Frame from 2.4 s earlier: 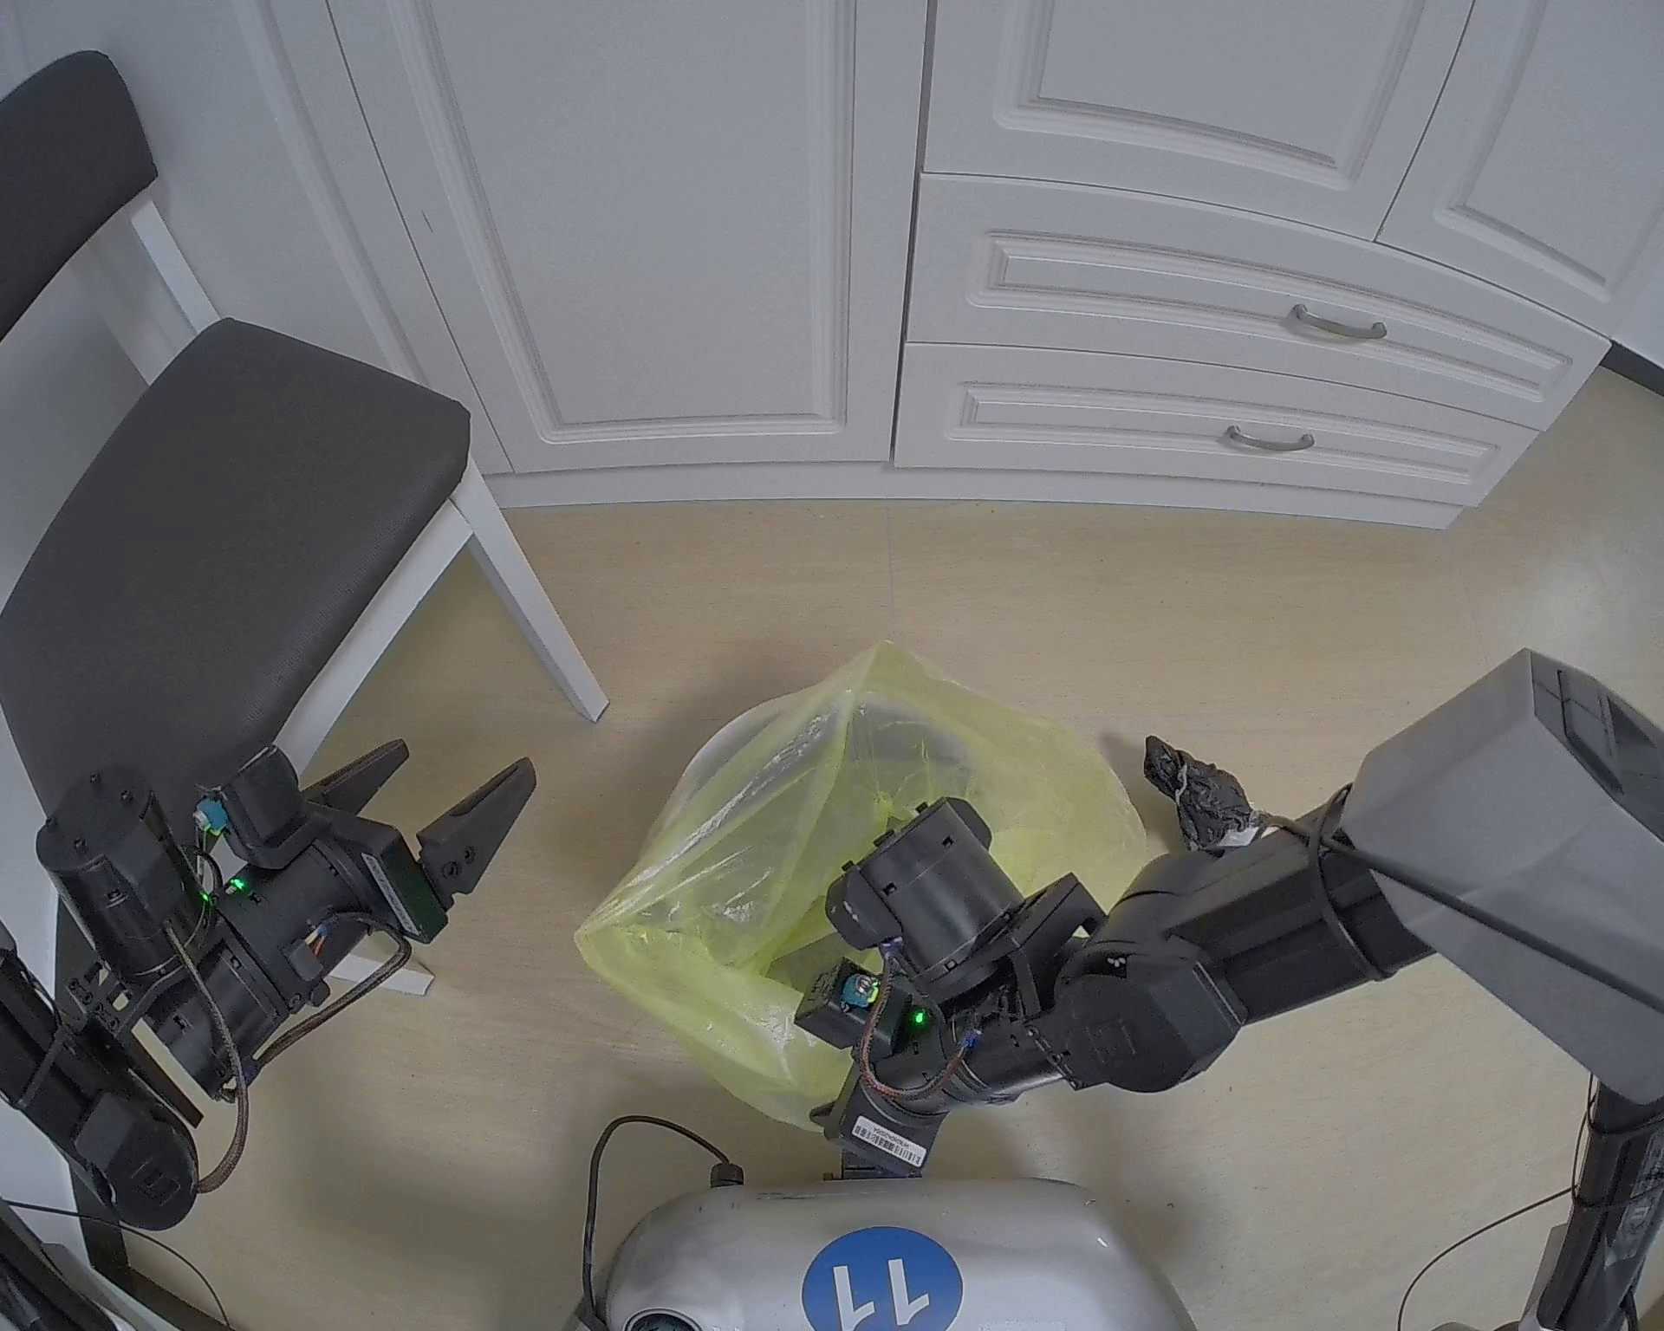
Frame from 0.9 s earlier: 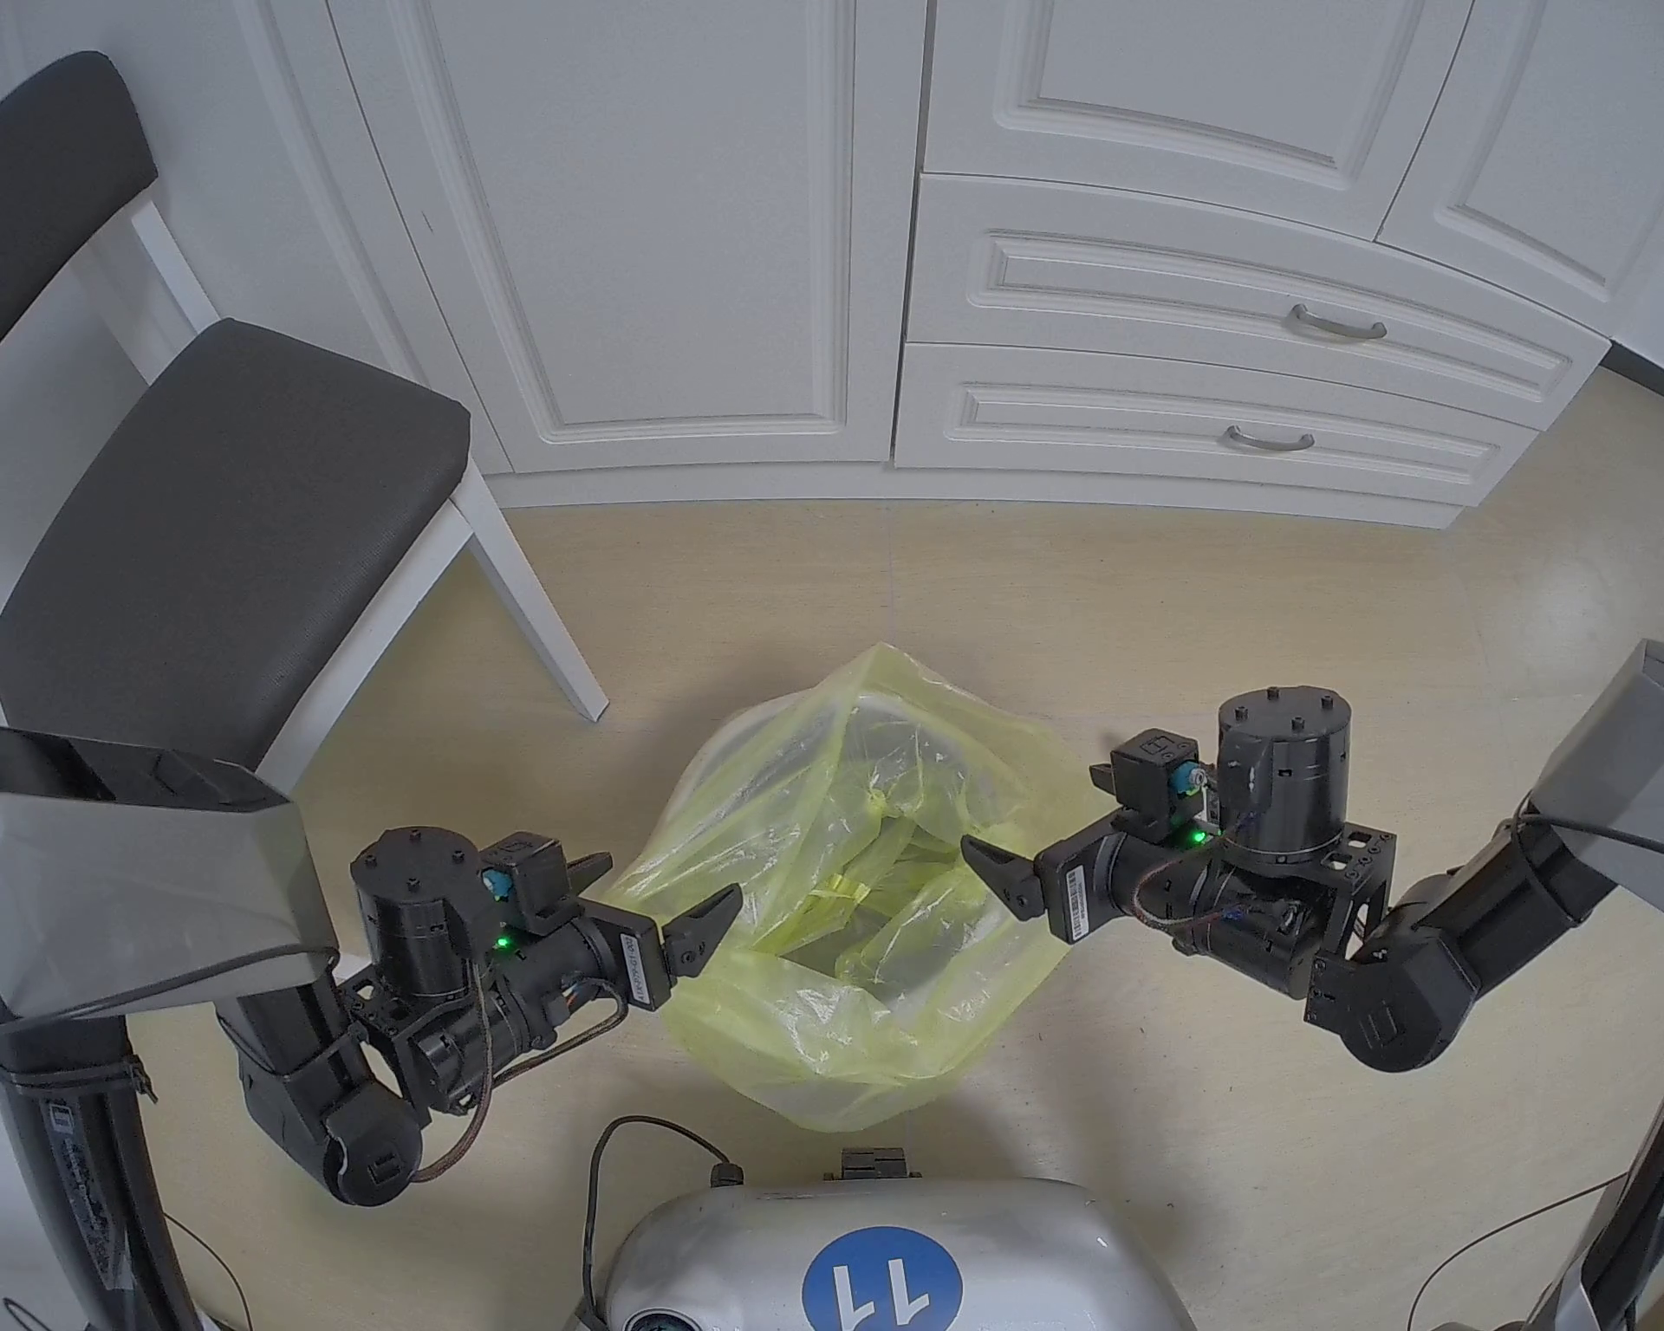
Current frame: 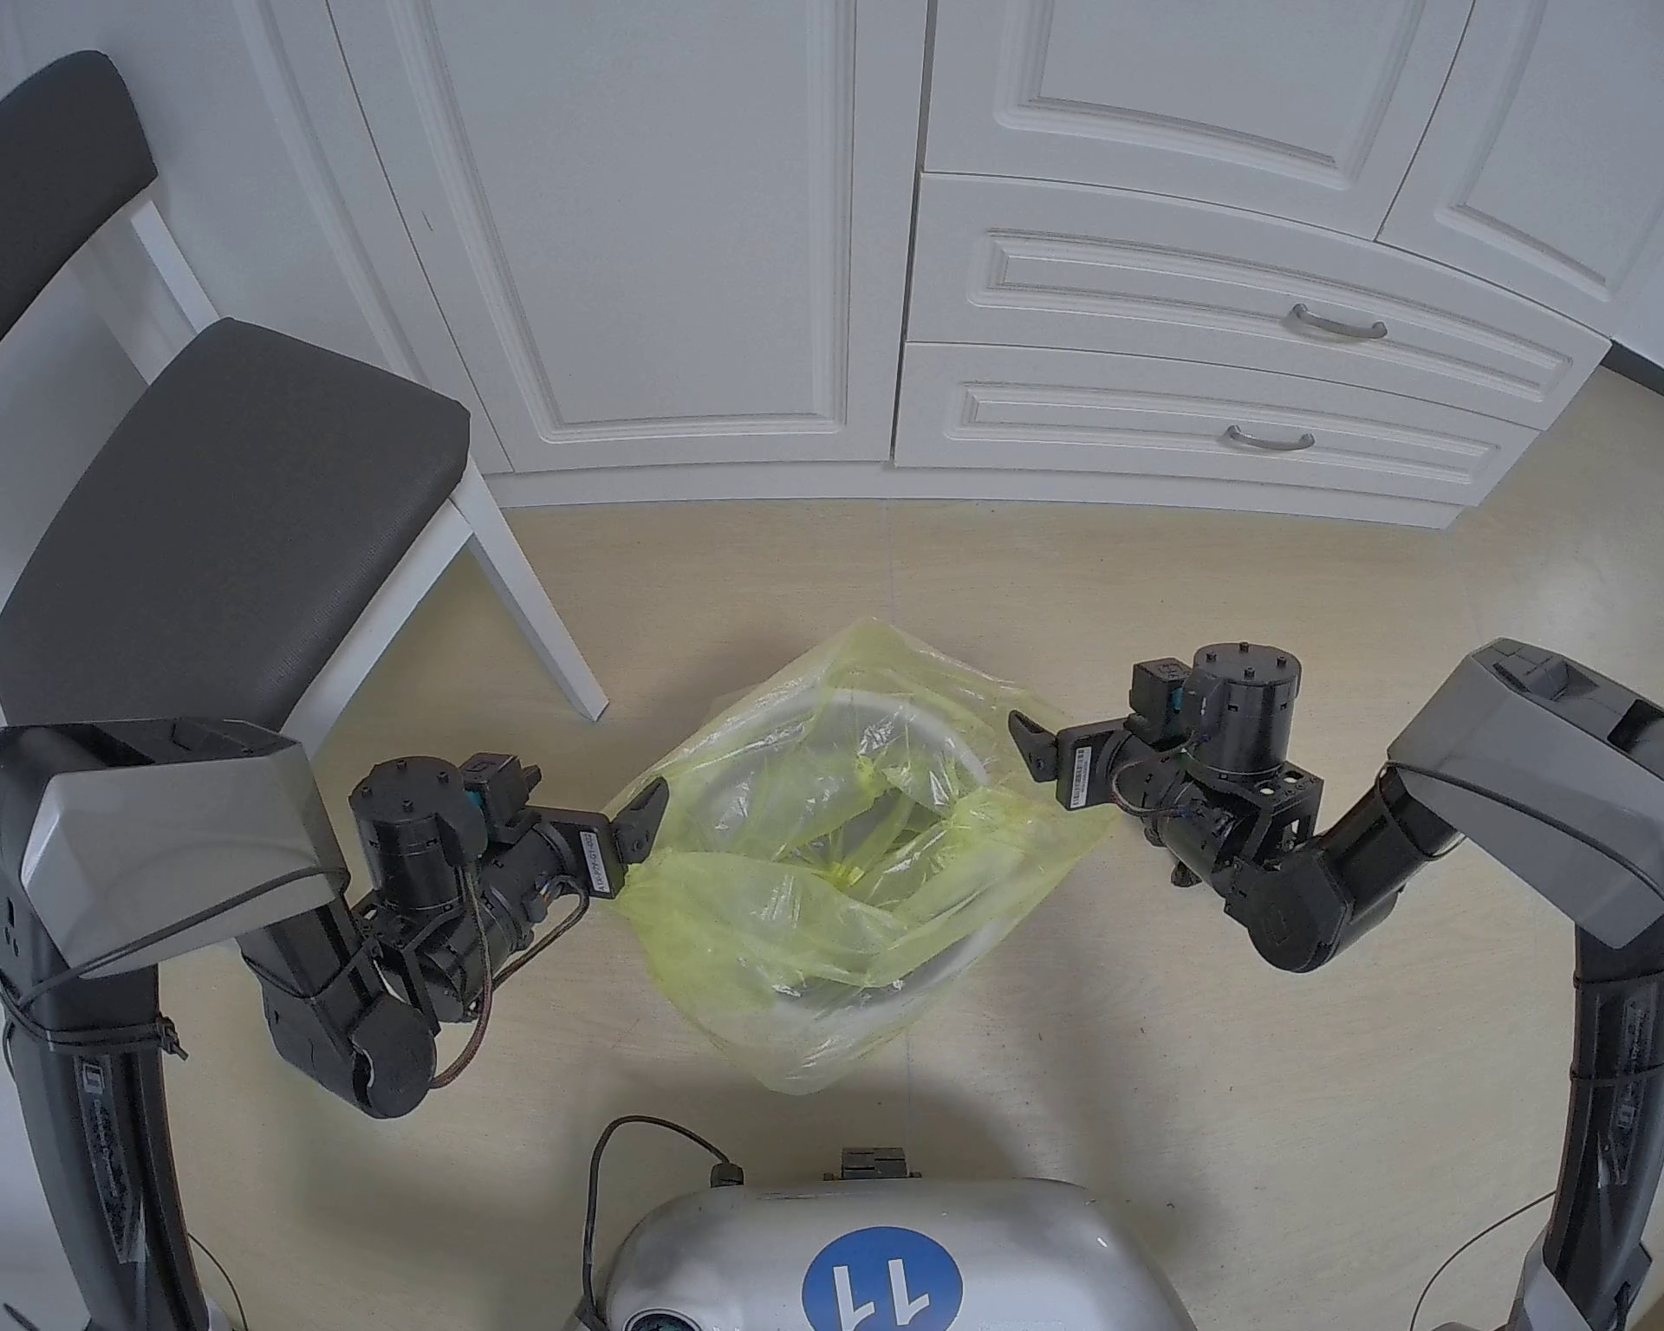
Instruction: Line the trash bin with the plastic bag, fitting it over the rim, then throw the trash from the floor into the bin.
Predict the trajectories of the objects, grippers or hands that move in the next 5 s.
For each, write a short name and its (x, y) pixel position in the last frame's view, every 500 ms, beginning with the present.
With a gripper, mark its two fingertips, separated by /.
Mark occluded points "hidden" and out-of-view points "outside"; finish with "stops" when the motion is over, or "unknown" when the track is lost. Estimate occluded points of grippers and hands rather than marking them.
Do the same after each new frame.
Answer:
yellow plastic bag: (853, 853) (858, 850) (850, 840) (848, 840) (840, 842) (822, 842) (835, 862) (830, 885) stops
robot's left gripper: (539, 776)/(660, 786) (564, 774)/(684, 779) (552, 757)/(670, 751) (550, 780)/(665, 774) (524, 768)/(641, 759) (499, 712)/(624, 702) (571, 757)/(703, 764) (608, 886)/(723, 923) (568, 924)/(672, 979) (527, 928)/(624, 989) (522, 926)/(616, 977)
robot's right gripper: (1017, 724)/(1129, 703) (1003, 722)/(1114, 709) (1000, 701)/(1108, 697) (1000, 718)/(1104, 720) (1010, 694)/(1118, 697) (942, 738)/(1066, 722) (852, 982)/(973, 917) (845, 1083)/(954, 1002) (848, 1107)/(952, 1028) (861, 1092)/(963, 1021) (868, 1071)/(969, 1011)

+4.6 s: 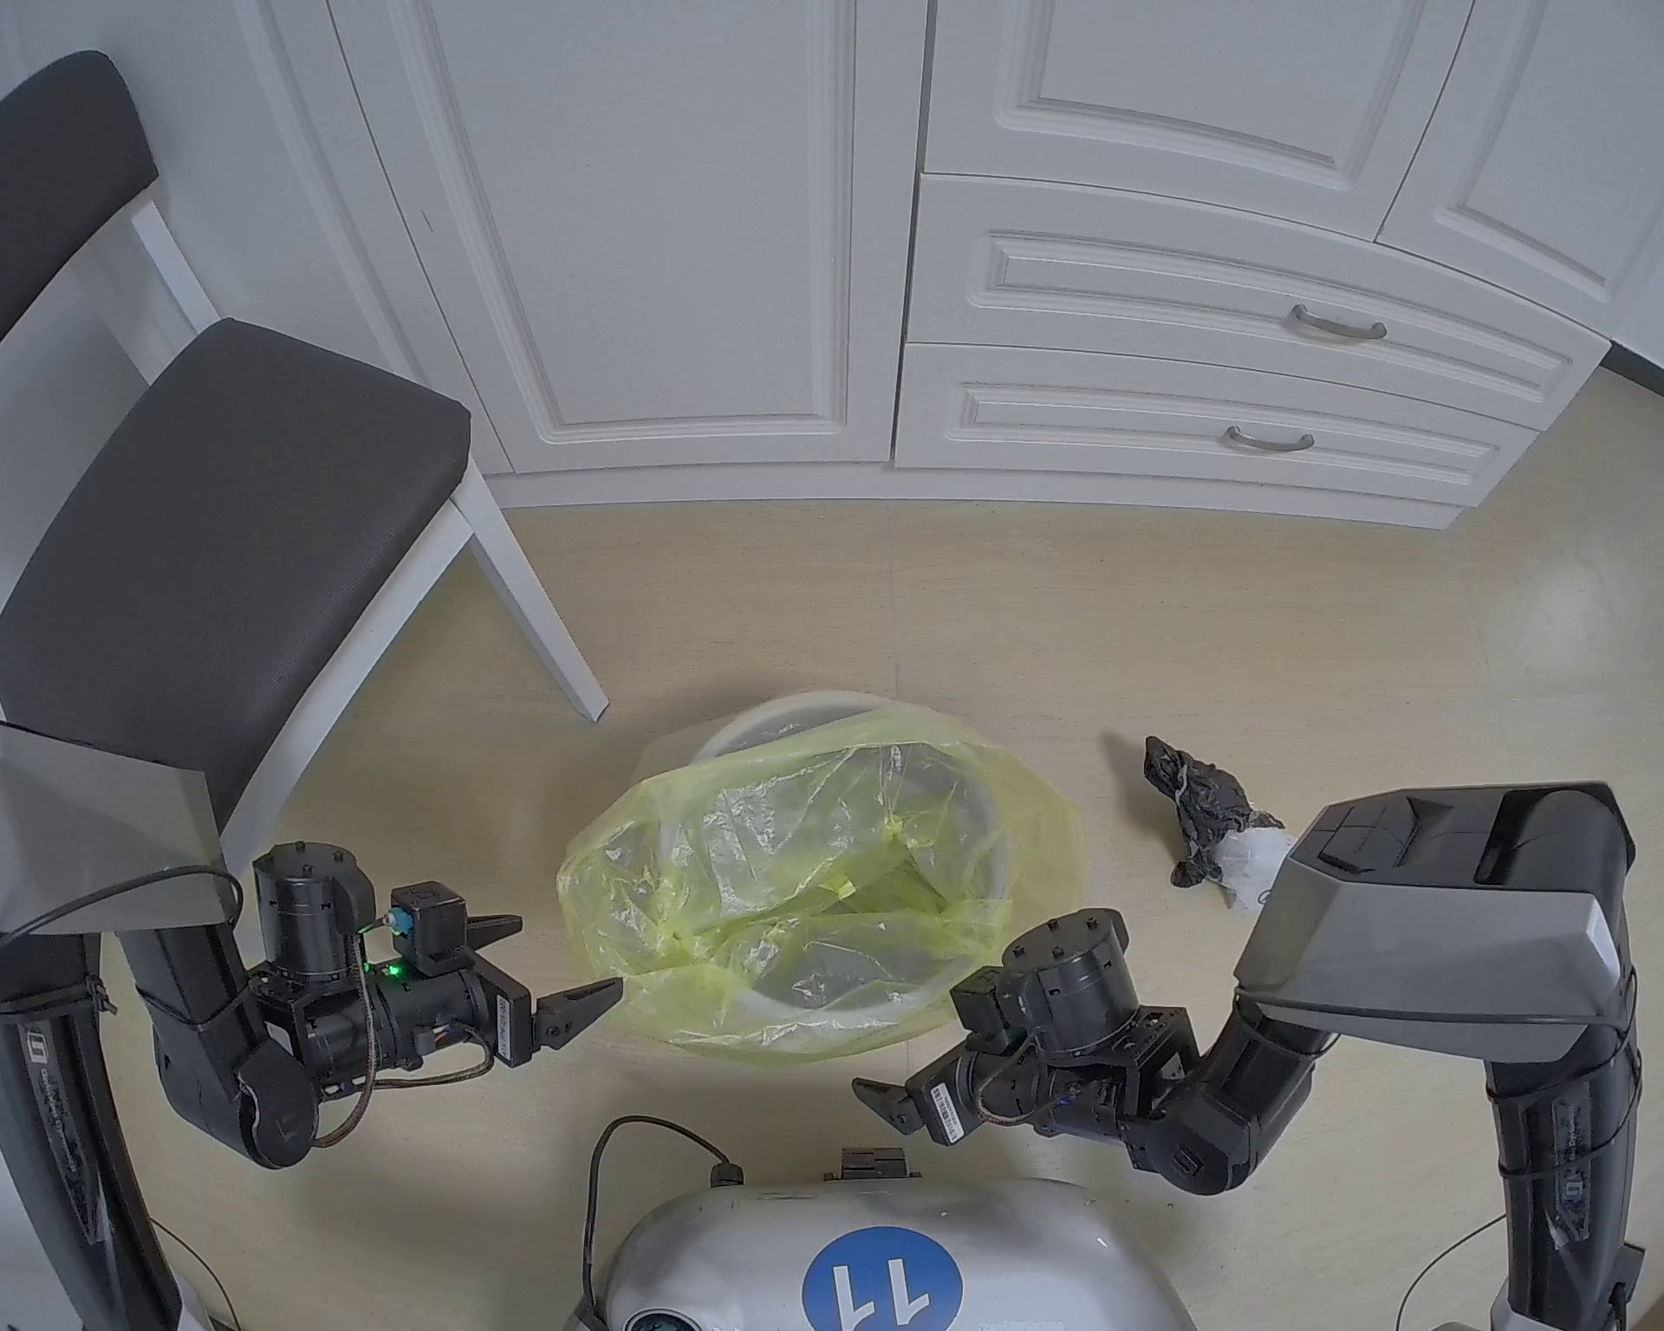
yellow plastic bag: (819, 884) (823, 879) (824, 872) (830, 865) (837, 864) (845, 863) (849, 862) (847, 853) (841, 840) (835, 833) (837, 852)
robot's left gripper: (521, 930)/(617, 988) (516, 923)/(612, 968) (518, 877)/(618, 897) (536, 856)/(641, 875) (543, 848)/(654, 880) (646, 791)/(769, 853) (662, 788)/(781, 868) (672, 716)/(791, 788) (642, 637)/(766, 695) (613, 610)/(739, 654) (698, 654)/(830, 708)
robot's right gripper: (863, 1089)/(965, 1020) (871, 1066)/(972, 1008) (895, 1044)/(994, 994) (937, 1030)/(1035, 961) (1028, 955)/(1123, 867) (1072, 901)/(1162, 811) (1057, 867)/(1148, 805) (1020, 804)/(1119, 778) (1009, 789)/(1110, 764) (1010, 757)/(1112, 738) (1016, 762)/(1115, 744)

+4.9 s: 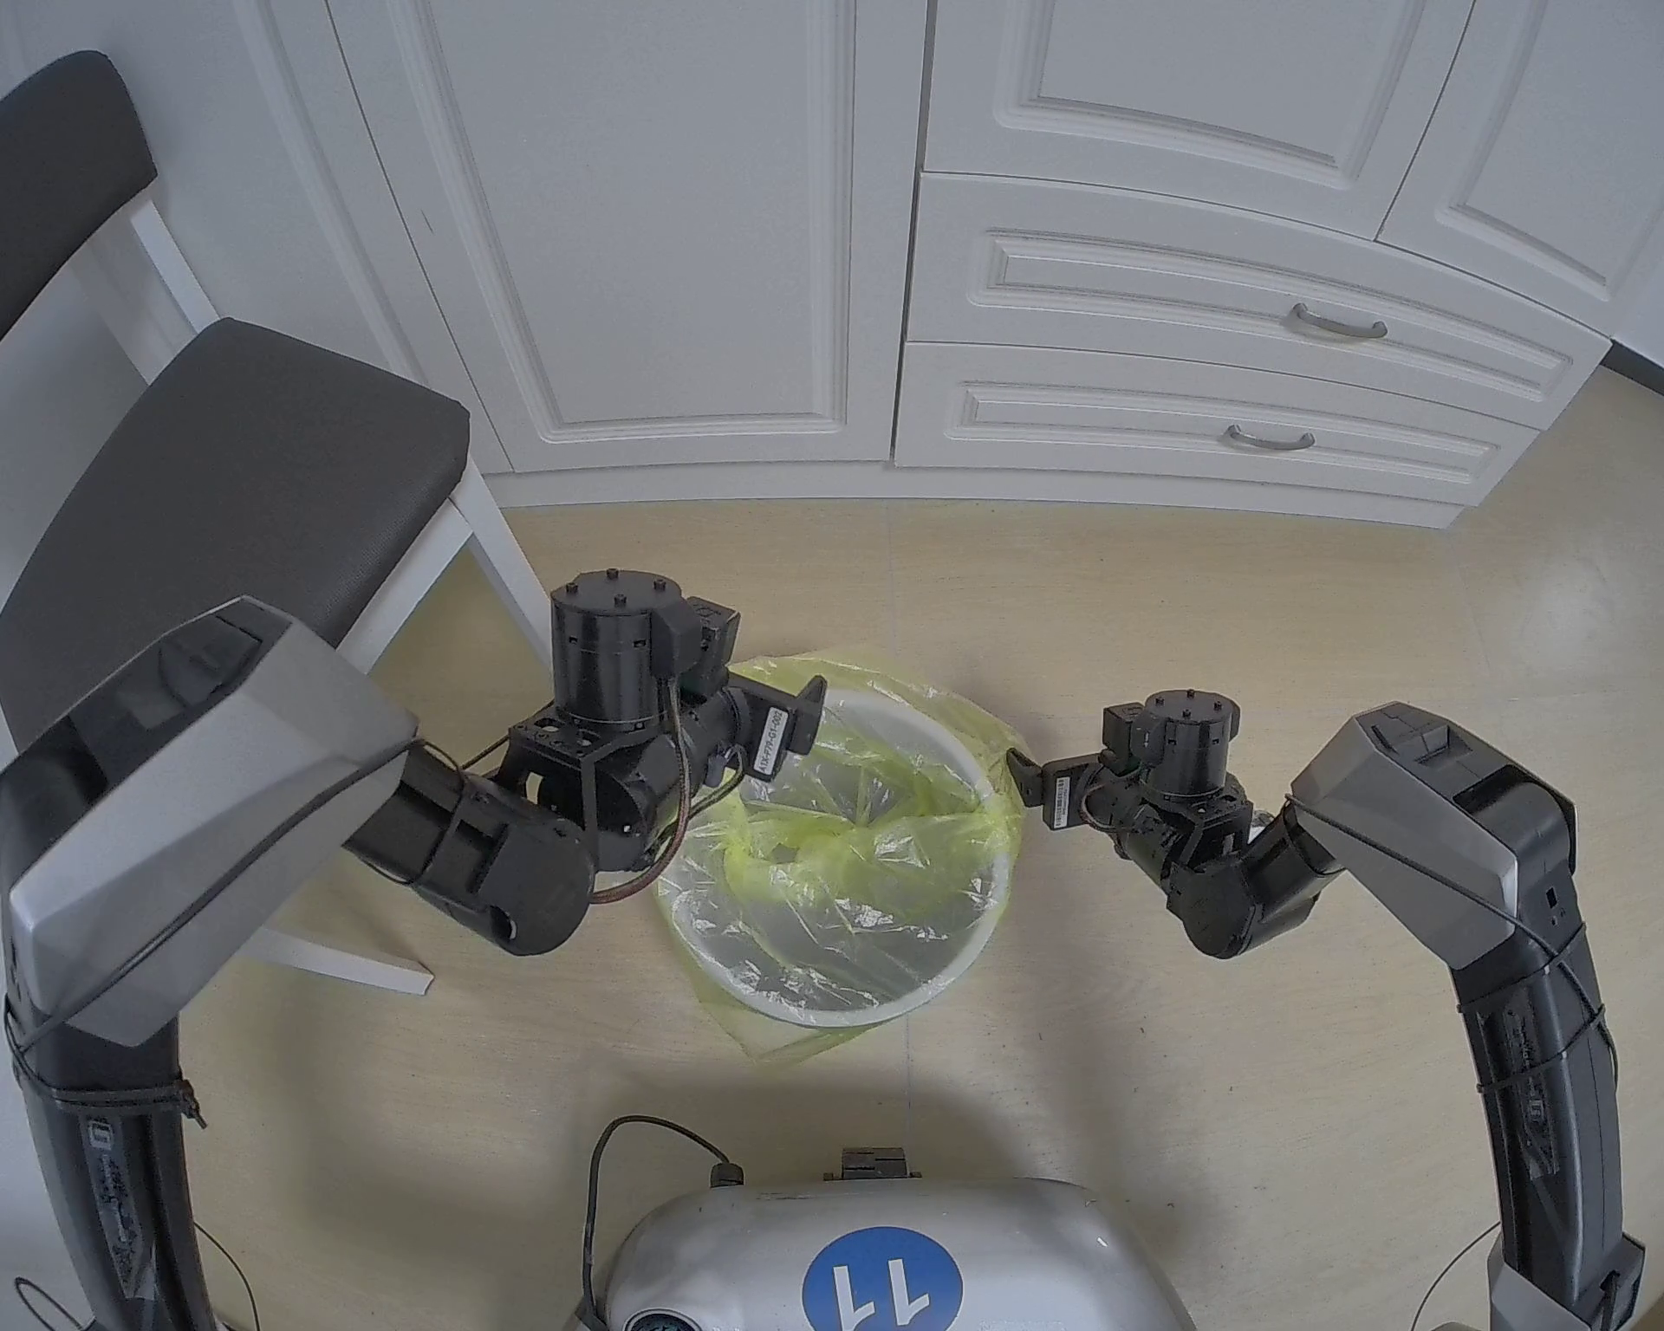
robot's left gripper: (685, 636)/(817, 686) (594, 681)/(731, 717) (527, 694)/(665, 722) (422, 716)/(561, 737) (363, 751)/(492, 772) (348, 808)/(468, 837) (348, 820)/(459, 848) (363, 847)/(471, 872) (370, 856)/(478, 880) (374, 858)/(481, 882) (383, 867)/(491, 893)
robot's right gripper: (1015, 759)/(1114, 741) (1023, 795)/(1117, 776) (1045, 781)/(1135, 757) (1107, 726)/(1118, 723) (955, 681)/(962, 680) (813, 809)/(819, 807) (745, 904)/(751, 902) (730, 990)/(737, 986) (784, 947)/(790, 944) (834, 872)/(840, 870) (896, 953)/(902, 949)

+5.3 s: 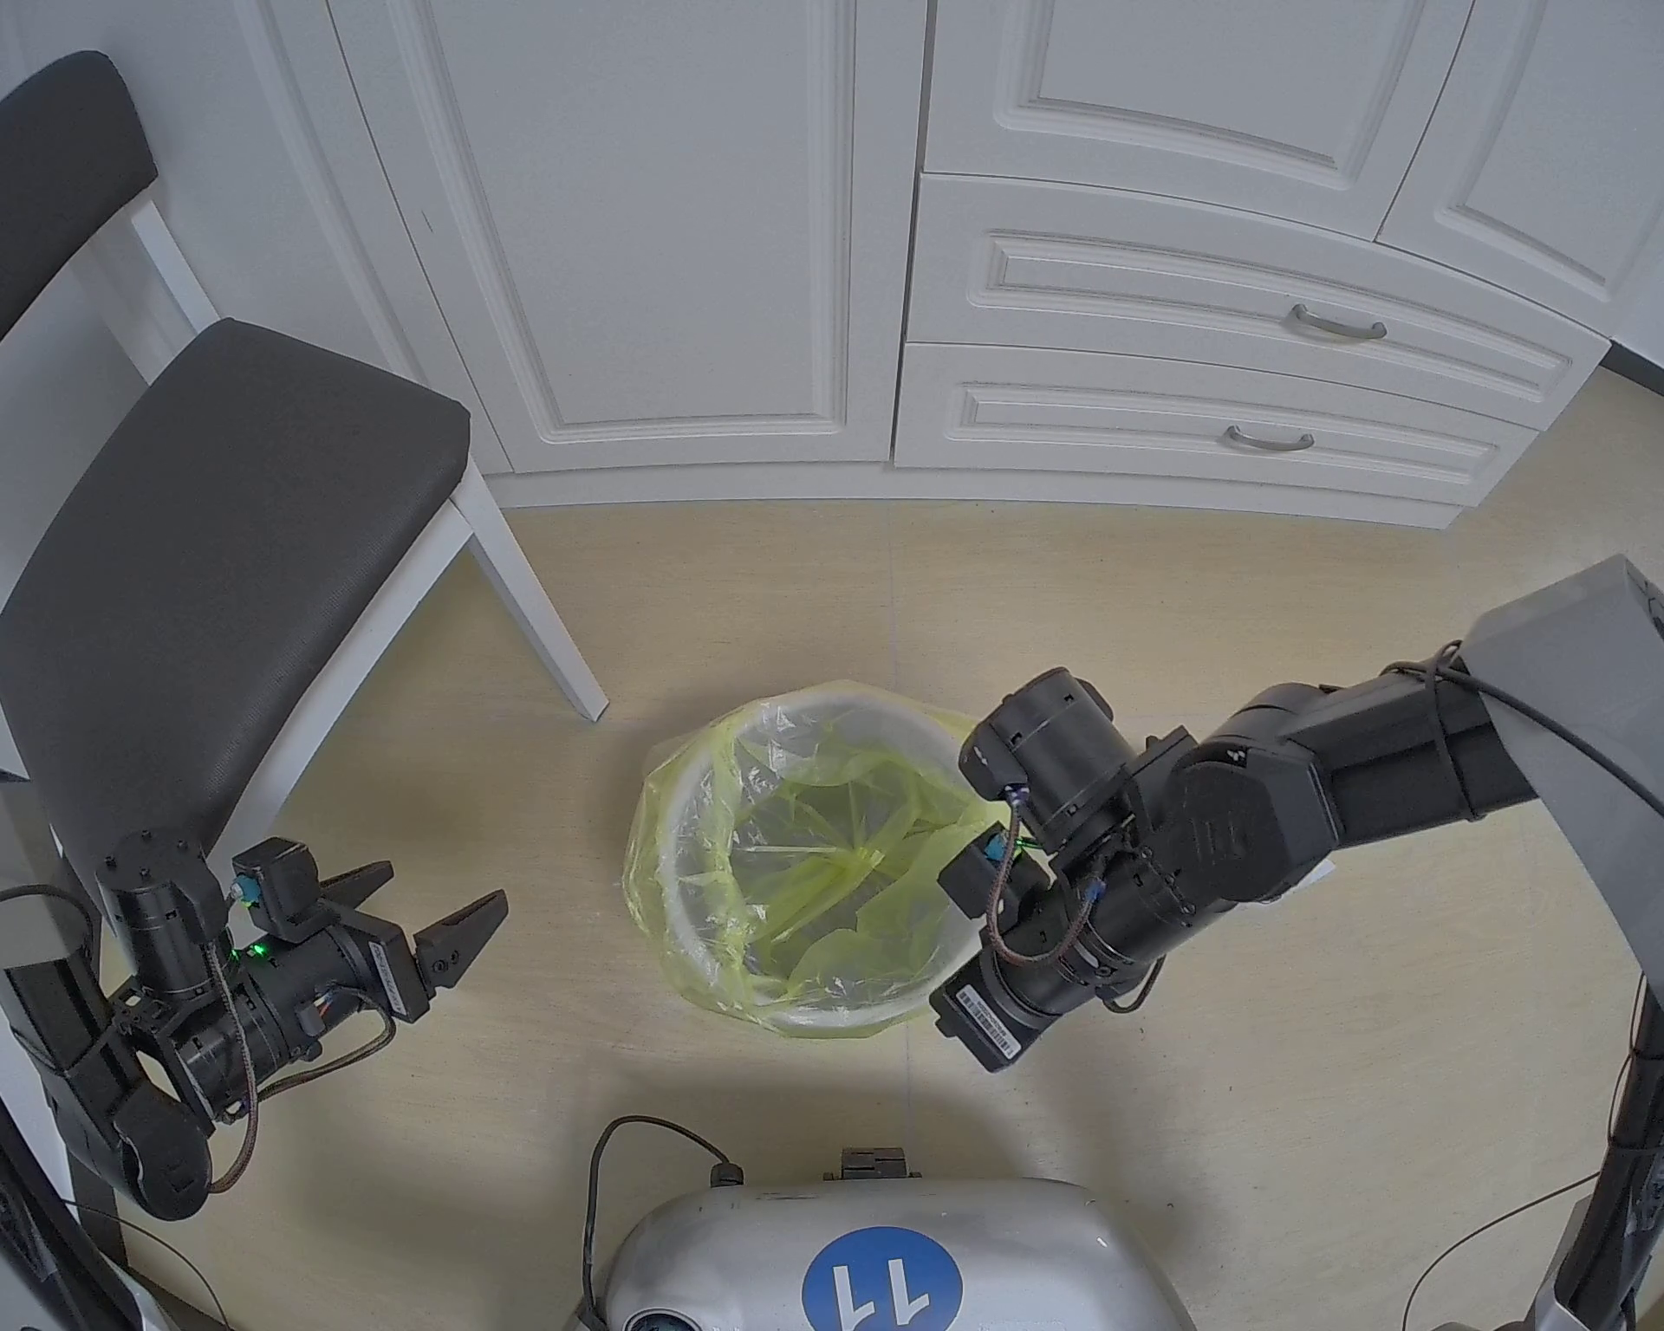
robot's left gripper: (391, 876)/(500, 904) (407, 885)/(516, 914) (411, 887)/(520, 917) (445, 906)/(555, 937) (529, 921)/(638, 954) (605, 907)/(715, 927) (612, 892)/(734, 893) (536, 925)/(647, 934) (552, 913)/(653, 911) (585, 912)/(679, 903) (554, 897)/(654, 883)
robot's right gripper: (946, 1030)/(950, 1026) (885, 917)/(891, 913) (845, 965)/(850, 961) (878, 1078)/(882, 1073) (930, 1051)/(934, 1046) (995, 914)/(1001, 910) (1030, 948)/(1036, 945) (1030, 955)/(1036, 952) (1017, 972)/(1023, 968) (1019, 945)/(1025, 942) (1040, 878)/(1045, 876)

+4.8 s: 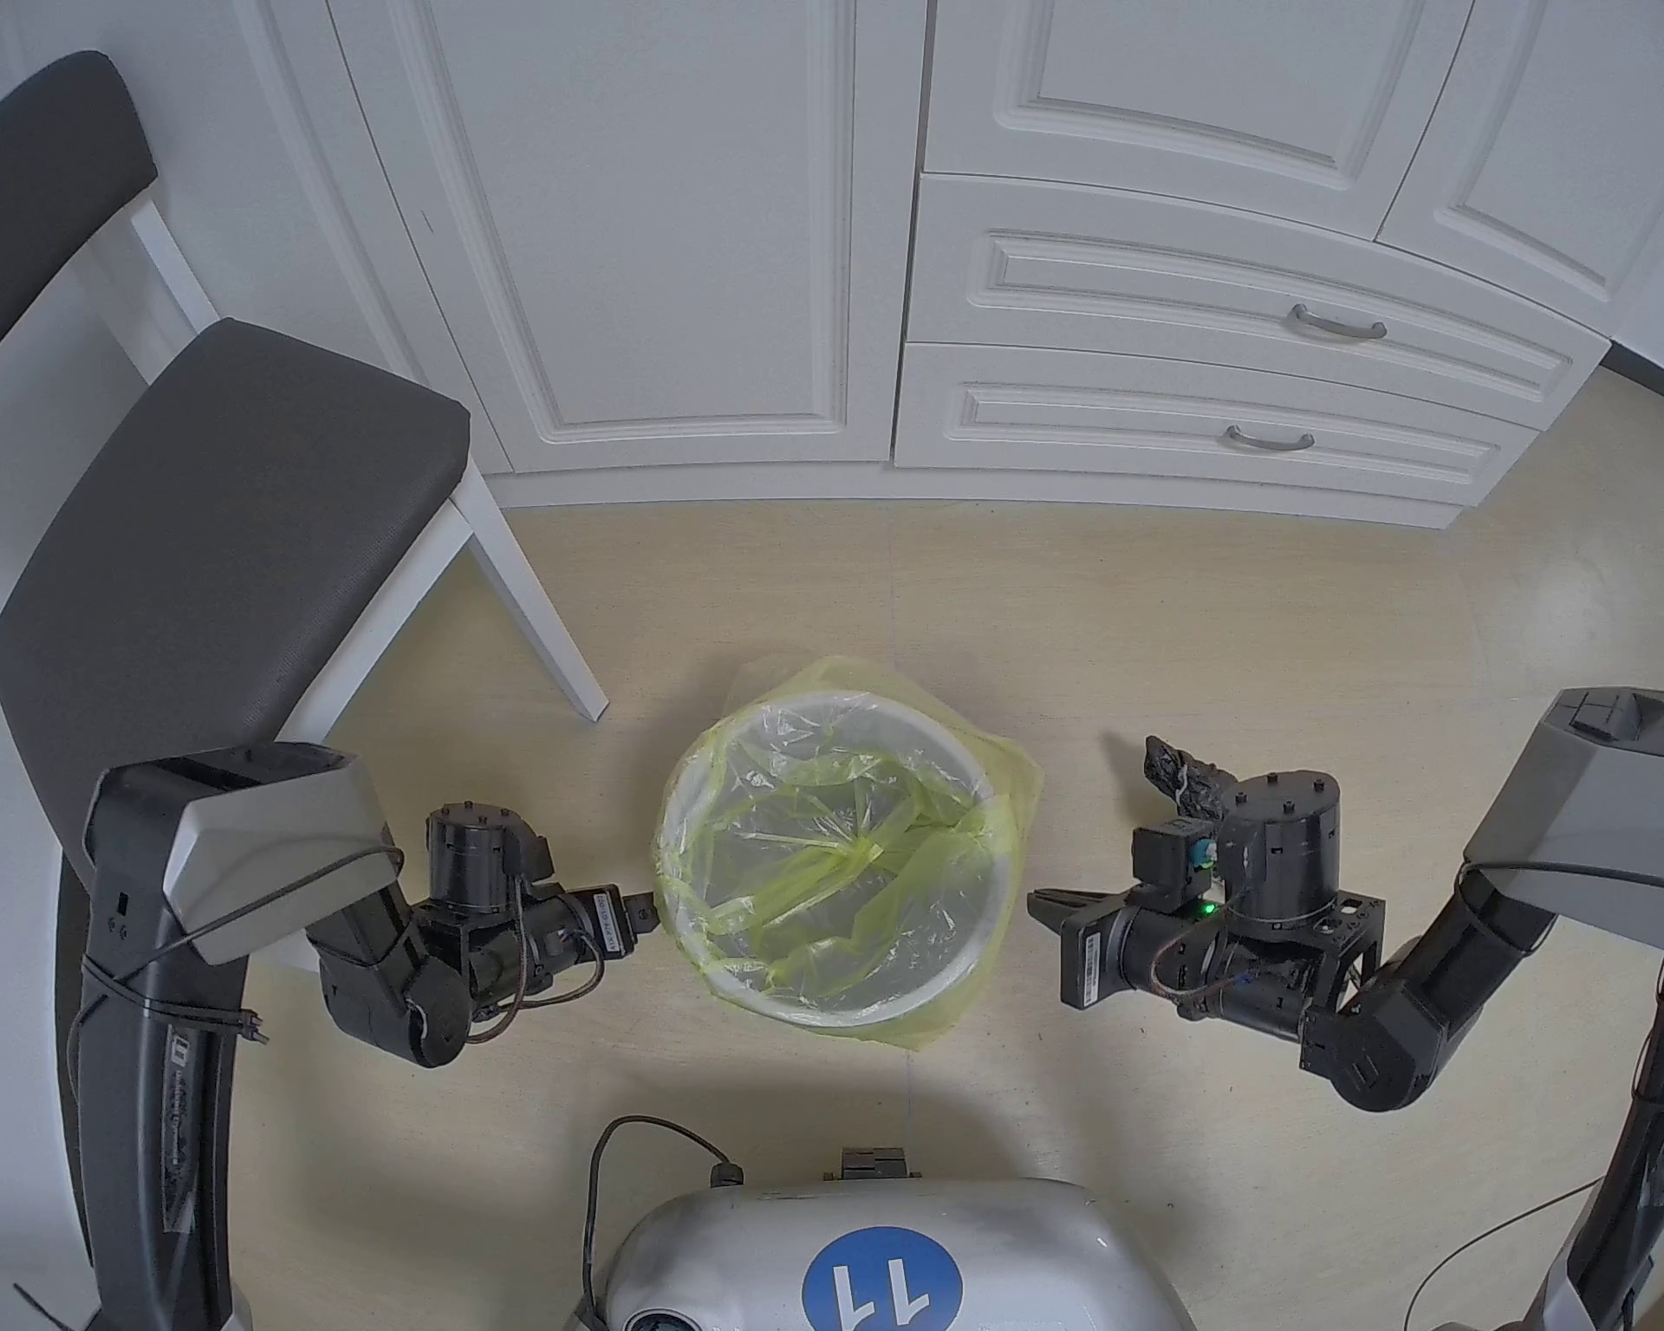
robot's left gripper: (577, 909)/(671, 896) (480, 904)/(587, 891) (439, 905)/(548, 894) (430, 893)/(539, 883) (429, 891)/(539, 885) (429, 908)/(540, 904) (445, 908)/(555, 906) (491, 896)/(597, 897) (502, 905)/(599, 890) (440, 961)/(545, 950) (398, 918)/(515, 925)
robot's right gripper: (1033, 910)/(1038, 907) (1065, 857)/(1070, 855) (1001, 898)/(1088, 871) (985, 833)/(1068, 814) (983, 881)/(1060, 856) (1011, 862)/(1088, 840) (1068, 801)/(1148, 782) (1142, 820)/(1240, 820) (1181, 792)/(1287, 801) (1189, 787)/(1275, 776) (1246, 753)/(1267, 747)

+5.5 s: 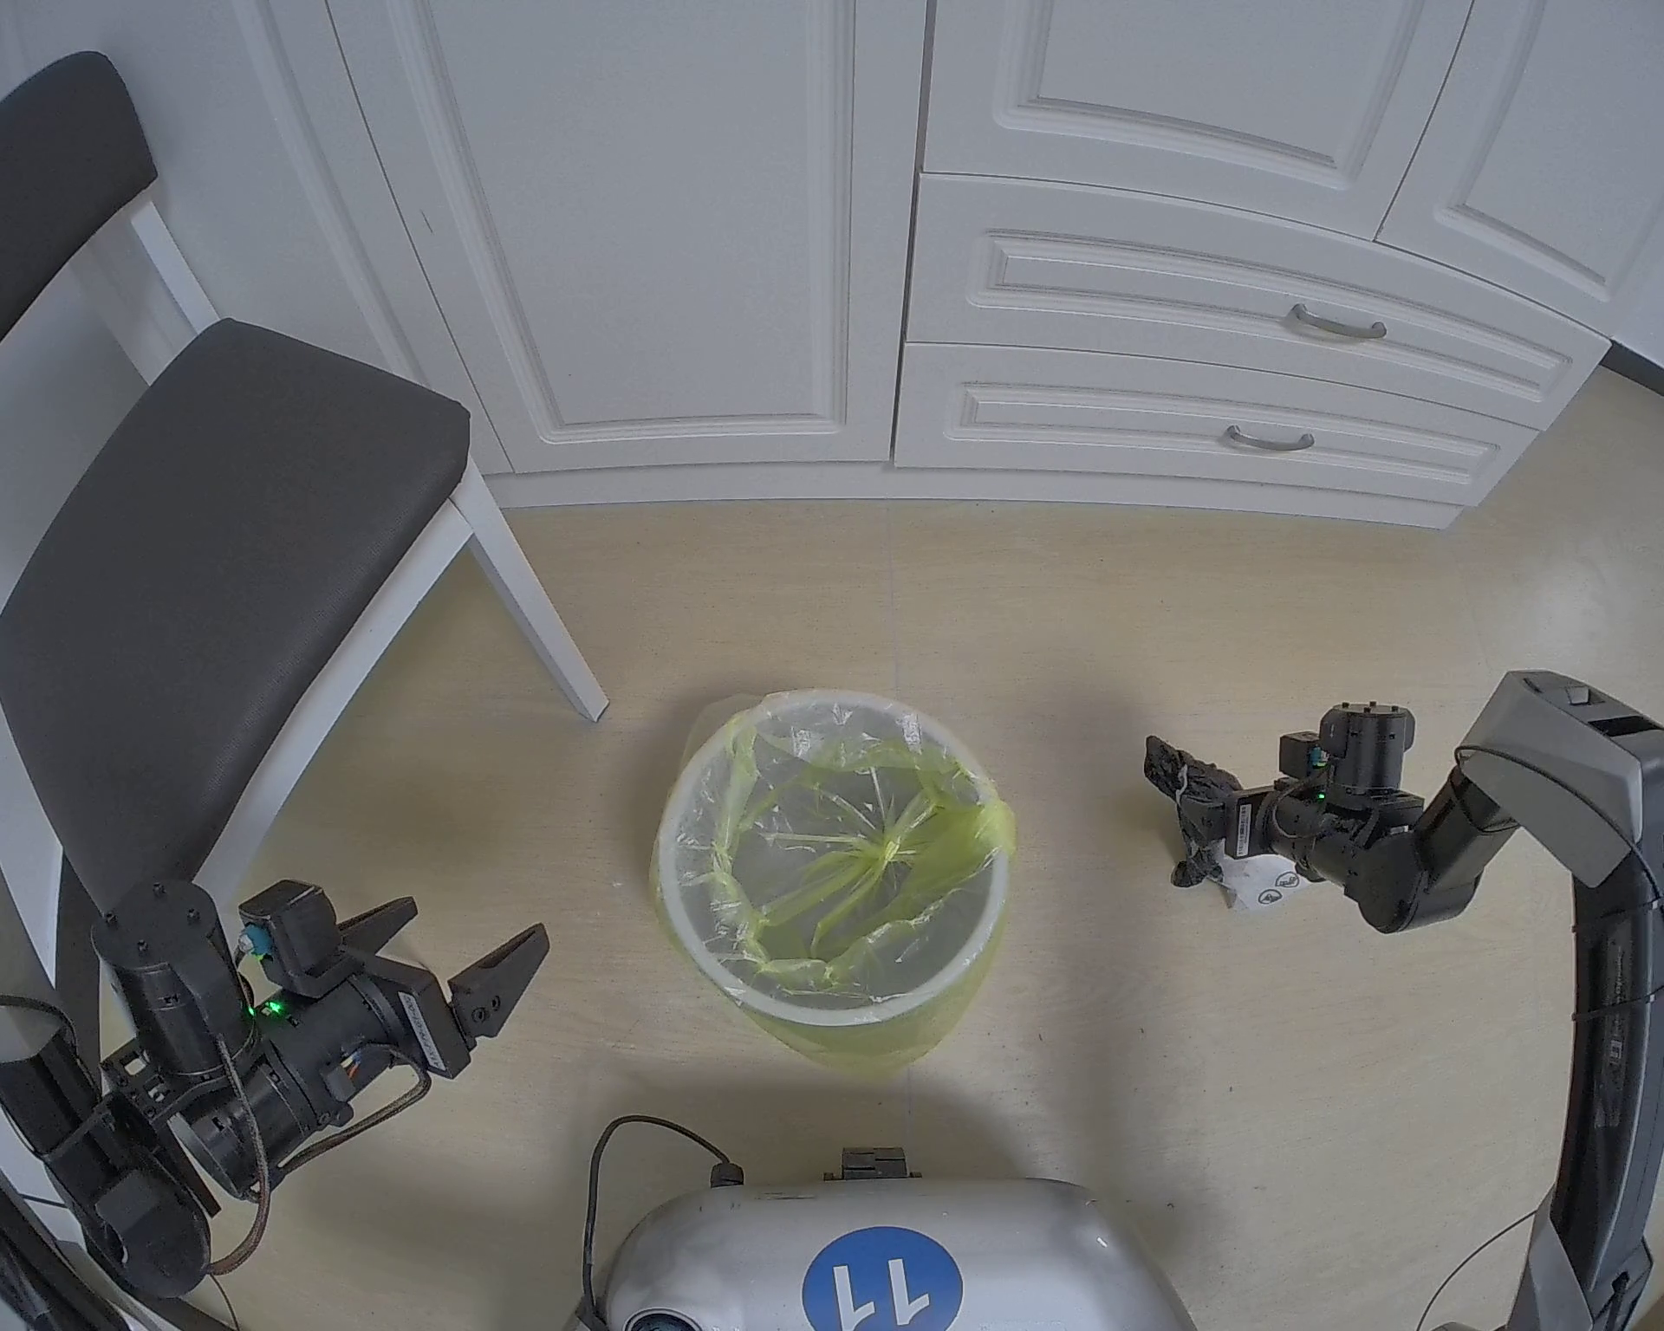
crumpled black wrapper with white label: (1230, 829) (1237, 829) (1238, 834) (1235, 842) (1257, 773) (1277, 671) (1282, 606) (1290, 545) (1221, 549) (1094, 605) (900, 785)
robot's left gripper: (414, 912)/(539, 938) (409, 911)/(534, 938) (397, 904)/(522, 930) (383, 890)/(509, 918) (369, 870)/(494, 897) (322, 814)/(452, 850) (279, 754)/(411, 797) (264, 719)/(396, 758) (207, 666)/(341, 692) (113, 529)/(244, 510) (80, 515)/(207, 491)
robot's right gripper: (1189, 807)/(1275, 792) (1172, 837)/(1251, 822) (1181, 863)/(1247, 857) (1209, 860)/(1224, 859) (1226, 793)/(1233, 792) (1247, 687)/(1255, 685) (1246, 634)/(1255, 631) (1246, 566)/(1256, 563) (1225, 523)/(1238, 518) (1044, 602)/(1059, 593) (818, 849)/(832, 839)

